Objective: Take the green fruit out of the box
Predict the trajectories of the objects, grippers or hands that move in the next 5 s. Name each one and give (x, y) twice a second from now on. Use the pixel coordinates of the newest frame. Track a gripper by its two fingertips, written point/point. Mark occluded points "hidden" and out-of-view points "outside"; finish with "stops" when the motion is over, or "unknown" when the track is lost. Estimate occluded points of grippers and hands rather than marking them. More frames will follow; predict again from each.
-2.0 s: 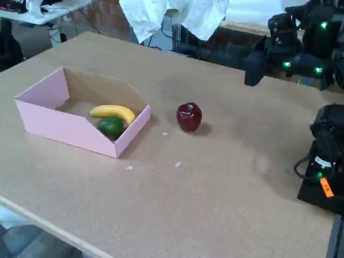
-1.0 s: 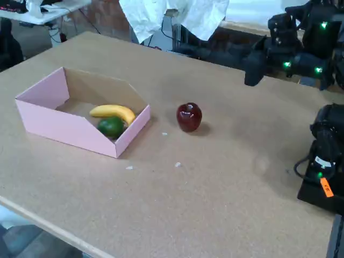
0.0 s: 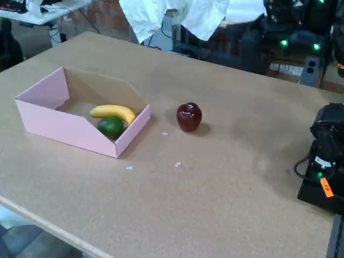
gripper: (220, 32)/(224, 29) (184, 13)/(200, 4) (153, 27)/(164, 11) (133, 53)/(137, 35) (132, 85)/(133, 68) (118, 101)/(114, 83) (110, 101)/(109, 82) (114, 107)/(114, 89) (116, 123)/(116, 105) (111, 126)/(110, 109) (116, 134)/(115, 117)

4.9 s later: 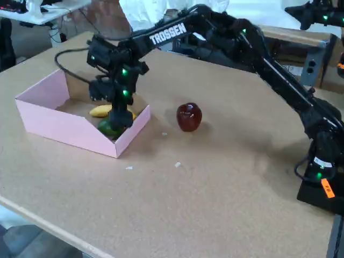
green avocado: (110, 128) (109, 128) (106, 127) (101, 117) (85, 55) (117, 0) (145, 19) (158, 99) (176, 138) (192, 156) (192, 156)
gripper: (113, 130)/(112, 113) (115, 136)/(114, 120) (109, 134)/(109, 119) (107, 126)/(107, 110) (92, 66)/(96, 49) (117, 7)/outside (153, 30)/(155, 19) (163, 104)/(166, 92) (180, 146)/(184, 131) (197, 167)/(203, 152) (197, 169)/(204, 155)

